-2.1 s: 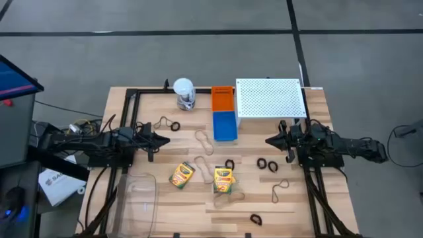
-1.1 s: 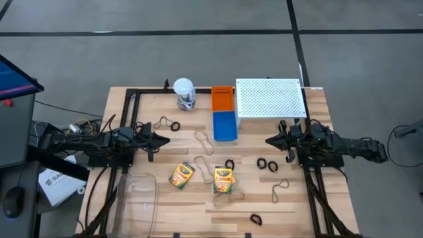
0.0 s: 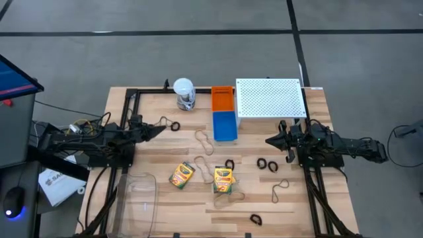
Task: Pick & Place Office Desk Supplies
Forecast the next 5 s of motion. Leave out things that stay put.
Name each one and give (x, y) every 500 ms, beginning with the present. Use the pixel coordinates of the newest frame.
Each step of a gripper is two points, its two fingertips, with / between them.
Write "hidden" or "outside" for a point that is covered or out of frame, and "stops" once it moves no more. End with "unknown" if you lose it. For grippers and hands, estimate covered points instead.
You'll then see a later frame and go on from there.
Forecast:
robot's left gripper: (167, 128)/(167, 128) (152, 111)/(151, 113) (153, 101)/(152, 102) (159, 106)/(158, 107) (181, 139)/(179, 139) (189, 170)/(188, 171) (196, 168)/(198, 169) (206, 168)/(209, 169) (214, 172)/(217, 172) (217, 171)/(221, 172) (218, 171)/(222, 173)
robot's right gripper: (265, 141)/(265, 140) (267, 133)/(267, 132) (299, 100)/(298, 99) (302, 97)/(302, 97) (295, 104)/(293, 104) (278, 111)/(273, 106) (275, 114)/(271, 109) (274, 115)/(270, 111) (274, 115)/(270, 111) (275, 116)/(272, 112) (281, 114)/(277, 110)

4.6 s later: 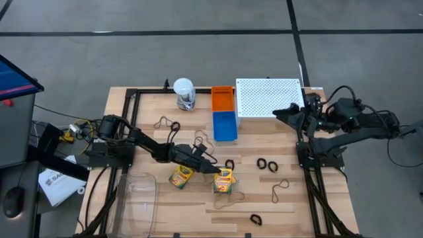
yellow crayon box: (223, 180) (223, 180) (223, 180) (223, 180) (224, 179) (221, 178) (197, 185) (149, 202) (131, 203) (133, 198) (136, 194)
robot's left gripper: (217, 171)/(220, 172) (218, 171)/(222, 173) (219, 173)/(222, 175) (220, 175)/(223, 177) (222, 174)/(223, 175) (222, 175)/(222, 175) (194, 175)/(194, 176) (144, 198)/(144, 199) (132, 198)/(133, 200) (134, 192)/(135, 195) (139, 186)/(138, 190)
robot's right gripper: (277, 116)/(273, 112) (281, 114)/(277, 111) (281, 115)/(277, 111) (281, 115)/(277, 111) (280, 115)/(277, 111) (281, 115)/(277, 111) (281, 113)/(277, 109) (281, 108)/(279, 104) (282, 103)/(281, 99) stops

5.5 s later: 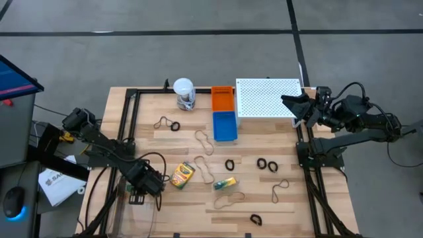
yellow crayon box: (225, 183) (225, 183) (225, 183) (225, 183) (225, 183) (225, 183) (225, 183) (224, 182) (218, 173) (192, 176) (154, 190)
robot's left gripper: (140, 183)/(139, 191) (133, 184)/(130, 195) (151, 187)/(148, 195) (191, 170)/(186, 182) (214, 179)/(214, 194) (219, 179)/(221, 193) (219, 180)/(222, 193) (221, 178)/(223, 187) (221, 176)/(221, 180) (185, 168)/(185, 173) (141, 191)/(142, 195)
robot's right gripper: (282, 101)/(281, 97) (283, 100)/(281, 97) (283, 101)/(281, 96) (285, 101)/(282, 96) (292, 108)/(286, 101) (301, 105)/(295, 98) (301, 105)/(295, 98) (300, 105)/(295, 97) (301, 102)/(296, 95) (303, 99)/(298, 92) (302, 89)/(300, 83)

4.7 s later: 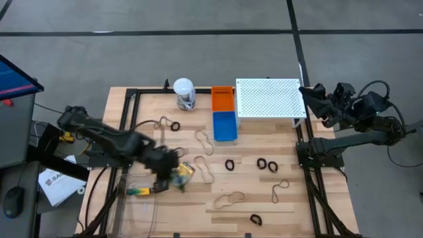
yellow crayon box: (178, 179) (142, 196) (136, 202) (137, 205) (136, 209) stops
robot's left gripper: (170, 175)/(170, 180) (133, 198)/(133, 202) (128, 204)/(128, 208) (130, 205)/(131, 210) (131, 202)/(133, 210) (142, 203)/(144, 212) (174, 186)/(176, 191) (193, 157)/(194, 157) (190, 156)/(196, 156) (186, 166)/(193, 178) (177, 164)/(190, 174)
robot's right gripper: (303, 95)/(299, 88) (302, 87)/(301, 82) (302, 86)/(301, 81) (296, 88)/(296, 83) (295, 88)/(295, 83) (295, 88)/(295, 83) (295, 88)/(295, 83) (296, 89)/(295, 83) (303, 87)/(301, 82) stops

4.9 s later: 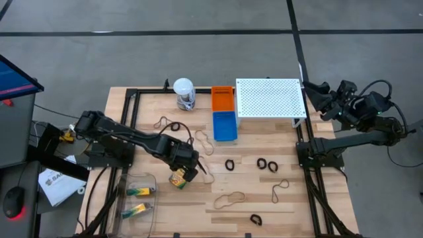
yellow crayon box: (182, 175) (182, 175) (182, 175) (183, 177) (186, 179) (188, 181) (189, 183) (189, 183) (186, 181) (173, 182) (156, 183)
robot's left gripper: (177, 165)/(191, 175) (171, 163)/(185, 173) (174, 171)/(187, 180) (175, 173)/(189, 182) (180, 173)/(194, 182) (187, 173)/(199, 183) (187, 177)/(199, 187) (186, 178)/(198, 188) (185, 177)/(195, 186) (178, 167)/(185, 177) (153, 170)/(159, 182)
robot's right gripper: (304, 87)/(302, 82) (302, 89)/(300, 85) (303, 89)/(301, 85) (310, 89)/(307, 84) (317, 87)/(313, 82) (316, 88)/(312, 83) (315, 88)/(311, 83) (314, 89)/(311, 84) (314, 88)/(311, 83) (314, 87)/(311, 82) (314, 85)/(313, 80)

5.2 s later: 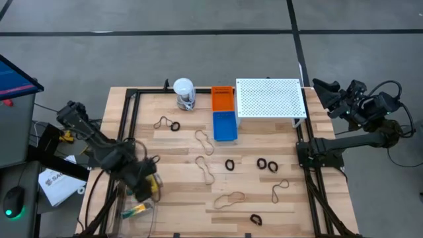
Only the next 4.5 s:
yellow crayon box: (135, 211) (135, 212) (136, 217) (137, 221) stops
yellow crayon box: (149, 184) (140, 194) (138, 204) (136, 211) (136, 203) (137, 190) (136, 188) (138, 201) (139, 207) (141, 212)
robot's left gripper: (143, 178)/(148, 191) (132, 177)/(140, 189) (135, 193)/(141, 205) (132, 203)/(139, 215) (136, 195)/(143, 206) (134, 185)/(142, 193) (132, 180)/(140, 188) (135, 206)/(141, 213) (137, 204)/(145, 211) (136, 212)/(144, 219)
robot's right gripper: (314, 84)/(313, 80) (314, 84)/(313, 79) (315, 83)/(314, 79) (314, 84)/(313, 79) (314, 84)/(313, 80) (314, 84)/(313, 79) (314, 83)/(313, 79) (313, 84)/(312, 80) (312, 84)/(311, 81) (302, 88)/(302, 84)

